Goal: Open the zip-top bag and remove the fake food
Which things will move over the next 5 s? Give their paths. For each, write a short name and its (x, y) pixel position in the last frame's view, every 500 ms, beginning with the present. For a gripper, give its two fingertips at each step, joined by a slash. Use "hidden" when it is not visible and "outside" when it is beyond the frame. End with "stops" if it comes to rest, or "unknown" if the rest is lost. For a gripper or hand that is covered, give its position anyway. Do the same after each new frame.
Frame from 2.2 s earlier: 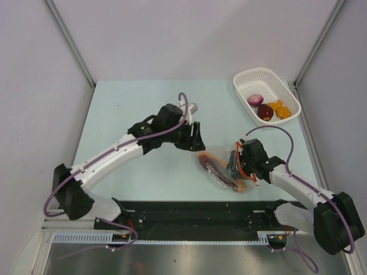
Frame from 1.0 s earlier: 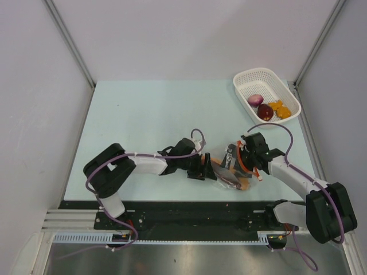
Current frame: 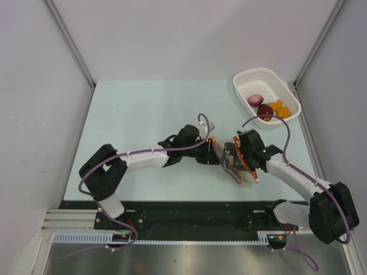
clear zip-top bag with orange zipper: (233, 160) (231, 160) (230, 159) (225, 157) (219, 154) (217, 155) (212, 157) (209, 162) (207, 159) (211, 159) (215, 160)
dark red fake steak with orange rim: (228, 162) (230, 161) (231, 160) (223, 158) (221, 157) (219, 158) (215, 159) (212, 163) (211, 160) (215, 160) (222, 163)
robot's left gripper: (220, 162)/(220, 162) (217, 163)/(217, 163) (207, 161)/(211, 162) (205, 165)/(213, 167) (197, 156)/(197, 156) (188, 157)/(195, 159) (186, 138)/(200, 145) (194, 128)/(202, 135) (202, 142)/(202, 142) (201, 146)/(201, 146) (195, 145)/(195, 145)
robot's right gripper: (220, 167)/(238, 169) (227, 165)/(229, 165) (231, 165)/(231, 165) (224, 161)/(224, 161) (224, 161)/(224, 161) (221, 161)/(221, 161) (215, 162)/(215, 162) (214, 168)/(214, 168) (212, 163)/(213, 164) (204, 160)/(210, 162) (213, 155)/(213, 155)

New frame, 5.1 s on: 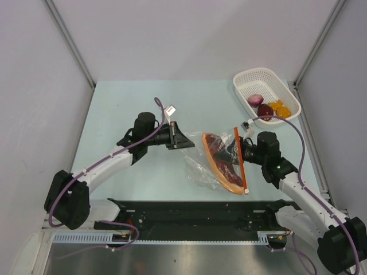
clear zip-top bag with orange zipper: (216, 160) (209, 160) (203, 162) (202, 163) (204, 160) (202, 163) (204, 164) (202, 162) (201, 159) (204, 160) (209, 159)
dark red fake steak with orange rim: (222, 163) (215, 163) (209, 164) (207, 165) (207, 163) (207, 166) (207, 166) (209, 163) (212, 160) (215, 162) (217, 159)
robot's left gripper: (194, 144)/(194, 144) (191, 144)/(191, 144) (190, 142)/(190, 142) (175, 140)/(190, 141) (169, 165)/(183, 165) (184, 167)/(184, 167) (186, 168)/(186, 168) (180, 165)/(180, 165) (172, 160)/(179, 161) (193, 145)/(205, 154) (210, 153)/(217, 160)
robot's right gripper: (215, 156)/(215, 156) (211, 160)/(213, 160) (210, 167)/(210, 167) (207, 165)/(207, 165) (208, 161)/(208, 161) (207, 167)/(214, 172) (208, 183)/(212, 185) (215, 172)/(215, 172) (217, 175)/(217, 175) (218, 175)/(218, 175) (218, 170)/(218, 170)

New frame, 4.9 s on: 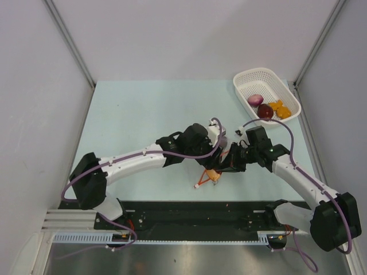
clear zip-top bag with orange zipper: (209, 159) (210, 156) (212, 144) (212, 142) (205, 141) (200, 141) (196, 144) stops
dark red fake steak with orange rim: (217, 159) (218, 159) (221, 161) (231, 151) (239, 132) (247, 111) (254, 86) (253, 93) (253, 97) hidden (253, 97)
purple fake onion: (255, 100) (255, 100) (255, 100) hidden hidden hidden (255, 100) (257, 100) hidden hidden (264, 99)
robot's left gripper: (210, 155)/(219, 163) (212, 155)/(218, 160) (206, 144)/(206, 144) (205, 140)/(205, 140) (204, 129)/(204, 129) (195, 135)/(195, 135) (192, 135)/(206, 143) (188, 145)/(201, 153) (175, 144)/(192, 151) (159, 137)/(175, 141) (135, 144)/(146, 147)
robot's right gripper: (218, 170)/(218, 170) (218, 170)/(218, 170) (227, 174)/(227, 174) (230, 183)/(230, 183) (217, 170)/(217, 170) (247, 117)/(247, 117) (252, 93)/(252, 93) (260, 90)/(262, 97) (251, 95)/(266, 105) (225, 147)/(245, 148) (270, 161)/(284, 168)

